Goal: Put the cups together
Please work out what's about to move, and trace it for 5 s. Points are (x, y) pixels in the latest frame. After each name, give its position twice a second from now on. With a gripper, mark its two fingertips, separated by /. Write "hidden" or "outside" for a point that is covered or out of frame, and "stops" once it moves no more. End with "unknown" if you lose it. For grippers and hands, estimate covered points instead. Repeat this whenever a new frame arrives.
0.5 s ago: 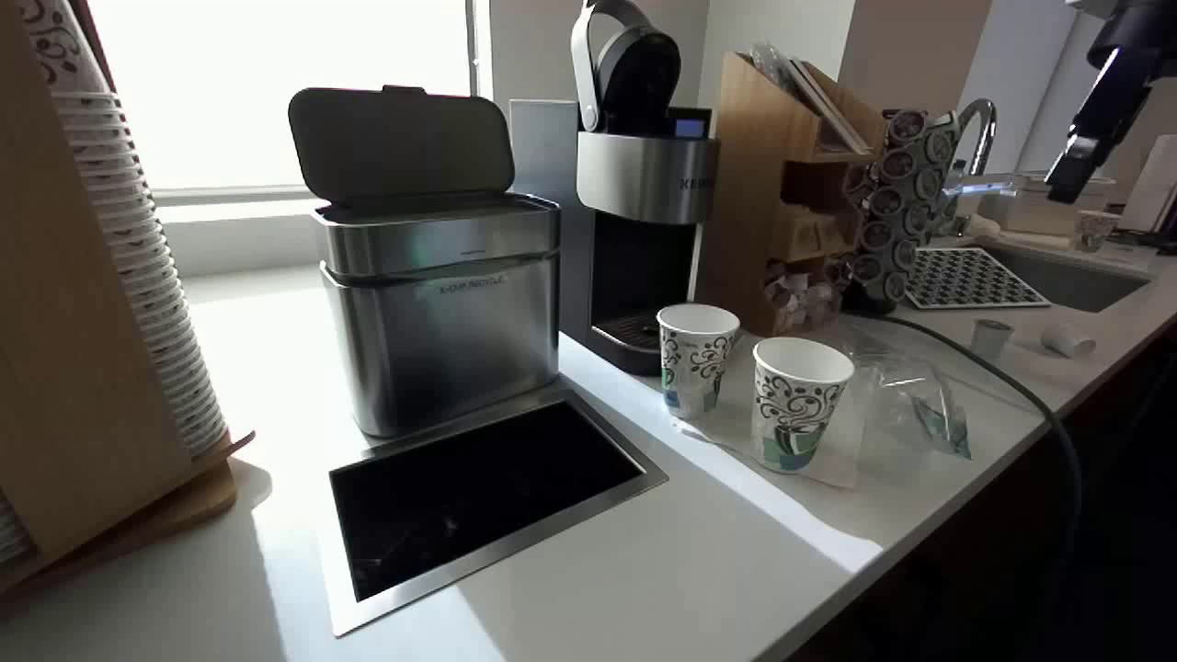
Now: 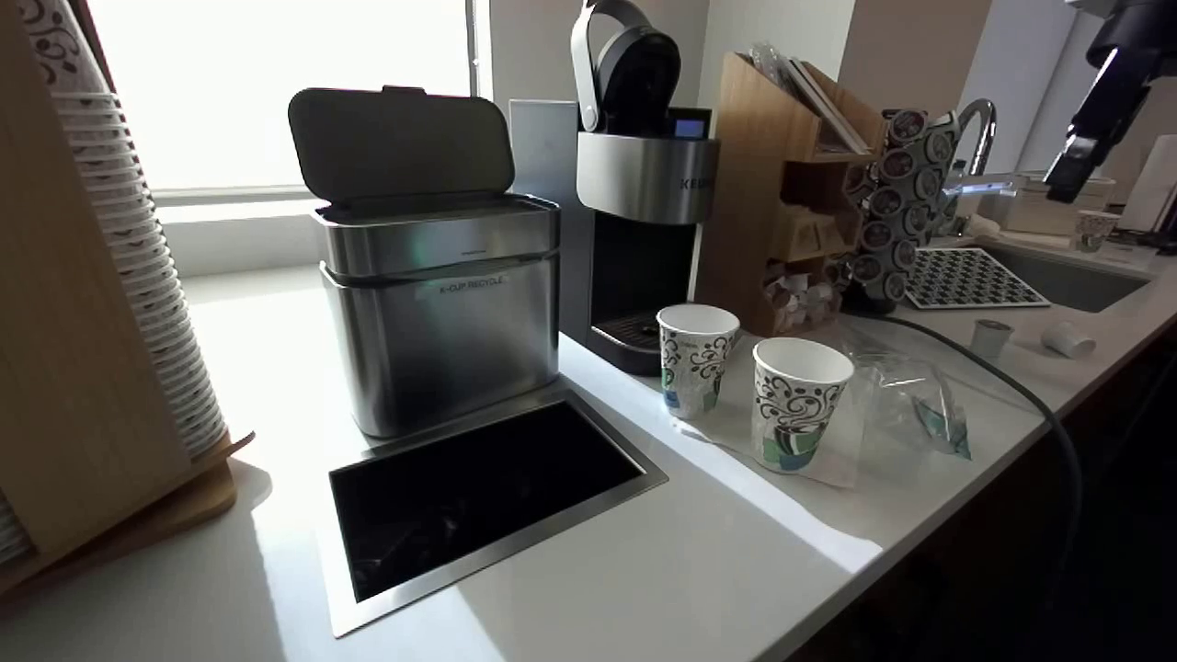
gripper: (1059, 202)/(1059, 191) (962, 197)/(957, 203) (908, 228)/(903, 240) (887, 265)/(882, 277) (888, 278)/(879, 289) (875, 316)/(856, 331) (853, 316)/(831, 334) (842, 340)/(819, 361) (829, 366)/(813, 383) (813, 377)/(811, 380) (798, 358)/(797, 359)

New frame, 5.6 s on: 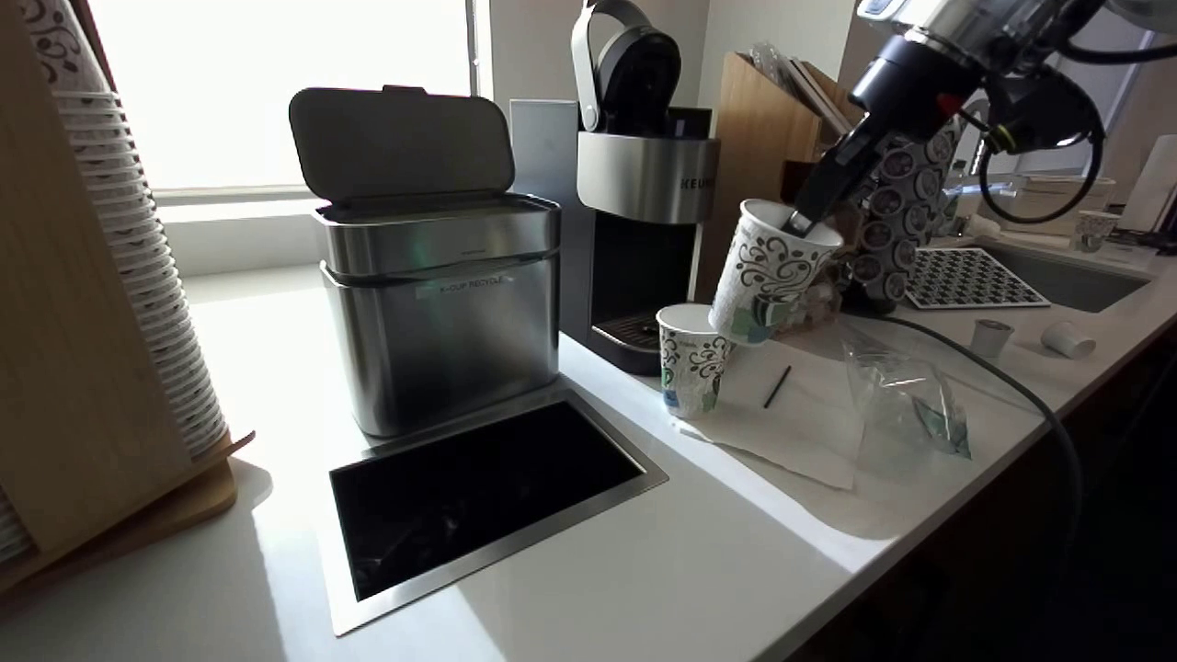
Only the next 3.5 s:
patterned paper cup: (771, 270) (752, 243) (732, 246) (711, 260) (707, 276) (717, 288) (723, 294) (699, 348)
gripper: (782, 251)/(781, 251) (766, 217)/(766, 217) (744, 229)/(743, 229) (723, 242)/(722, 242) (720, 255)/(719, 255) (727, 267)/(726, 267) (735, 272)/(734, 273) (746, 267)/(729, 274)

